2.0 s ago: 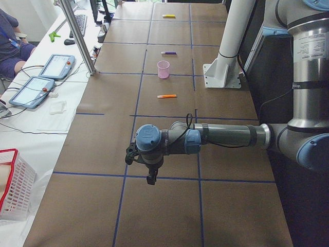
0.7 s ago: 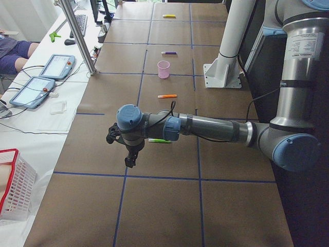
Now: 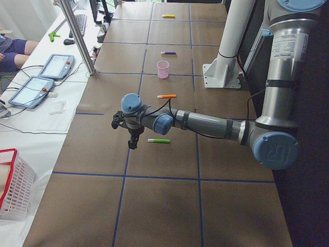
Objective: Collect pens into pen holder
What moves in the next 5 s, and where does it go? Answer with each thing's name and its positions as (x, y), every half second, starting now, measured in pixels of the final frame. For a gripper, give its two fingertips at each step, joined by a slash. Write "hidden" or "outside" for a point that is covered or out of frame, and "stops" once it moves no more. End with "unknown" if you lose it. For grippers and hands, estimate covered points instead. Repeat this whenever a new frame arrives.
green pen: (159, 140) (159, 140) (159, 140) (159, 140) (159, 140) (159, 140) (153, 121) (147, 102) (144, 85) (151, 78) (157, 71)
robot's left gripper: (138, 145)/(143, 131) (146, 143)/(148, 130) (150, 144)/(152, 132) (152, 144)/(153, 134) (153, 144)/(154, 136) (153, 144)/(154, 138) (150, 136)/(150, 134) (140, 106)/(141, 104) (138, 76)/(139, 74) (148, 58)/(149, 56) (153, 58)/(154, 56)

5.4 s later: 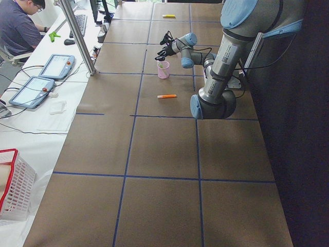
yellow pen: (169, 16) (169, 16) (169, 16) (169, 16) (169, 16) (169, 16) (167, 15) (162, 14) (157, 12) (153, 16) (149, 23)
robot's left gripper: (156, 59)/(157, 56) (157, 58)/(161, 50) (157, 66)/(161, 57) (158, 71)/(163, 62) (159, 72)/(163, 62) (159, 71)/(163, 62) (159, 71)/(163, 61) (159, 71)/(163, 61) (159, 71)/(163, 61) (160, 73)/(164, 64) (161, 75)/(165, 65)
robot's right gripper: outside outside outside (162, 10)/(161, 6) (165, 15)/(164, 11) (166, 16)/(165, 13) (166, 16)/(166, 15) (166, 16)/(166, 15) (159, 15)/(158, 14) (151, 11)/(150, 11) (145, 17)/(144, 16)

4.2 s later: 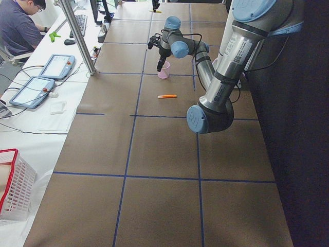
yellow pen: (155, 11) (152, 19) (148, 26) hidden hidden hidden hidden hidden hidden hidden hidden
robot's left gripper: (159, 71)/(163, 62) (161, 74)/(165, 65) (161, 75)/(165, 65) (161, 75)/(165, 66) (161, 75)/(165, 66) (161, 75)/(165, 66) (161, 75)/(165, 66) (161, 75)/(165, 66) (161, 78)/(164, 68) (160, 85)/(161, 77) (159, 93)/(159, 85)
robot's right gripper: (155, 13)/(154, 12) (149, 12)/(148, 11) (143, 21)/(143, 21) (145, 33)/(145, 33) (153, 45)/(153, 45) (158, 53)/(159, 53) (159, 57)/(160, 56) (158, 58)/(160, 54) (154, 51)/(156, 46) (150, 39)/(150, 34) (149, 39)/(149, 33)

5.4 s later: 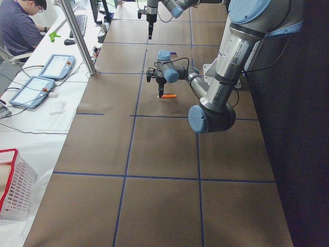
orange pen: (167, 96) (167, 96) (166, 92) (162, 80) (159, 68) (157, 61) (160, 65) (163, 69) stops
robot's left gripper: (160, 97)/(160, 90) (162, 98)/(162, 93) (163, 98)/(163, 94) (163, 96)/(163, 94) (156, 79)/(157, 77) (152, 60)/(153, 58) (153, 59)/(154, 57) (154, 58)/(155, 56) (157, 60)/(160, 51) (154, 72)/(158, 63) (151, 79)/(156, 70)
robot's right gripper: (149, 39)/(149, 34) (149, 39)/(150, 34) (149, 39)/(150, 34) (150, 39)/(150, 34) (150, 39)/(150, 34) (150, 40)/(150, 34) (150, 40)/(150, 34) (150, 40)/(150, 34) (150, 40)/(150, 34) (152, 42)/(152, 37) (159, 53)/(159, 47)

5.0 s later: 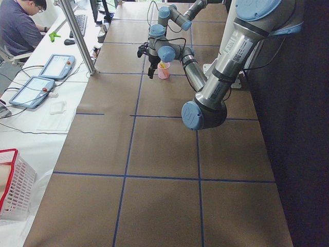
robot's right gripper: (159, 53)/(159, 47) (162, 54)/(162, 49) (164, 54)/(163, 50) (165, 53)/(165, 52) (163, 51)/(163, 50) (155, 42)/(155, 41) (153, 42)/(153, 41) (159, 46)/(159, 45) (158, 47)/(158, 46) (157, 50)/(157, 49) (156, 54)/(156, 53)

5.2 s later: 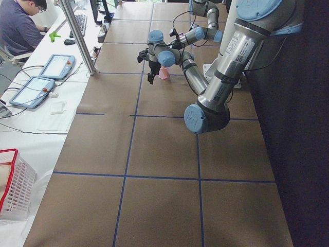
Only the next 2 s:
robot's left gripper: (152, 84)/(157, 75) (151, 84)/(156, 75) (144, 88)/(149, 79) (135, 109)/(142, 98) (131, 144)/(139, 129)
robot's right gripper: (156, 55)/(157, 53) (156, 56)/(157, 51) (153, 48)/(155, 43) (148, 32)/(148, 26) (151, 11)/(148, 7)

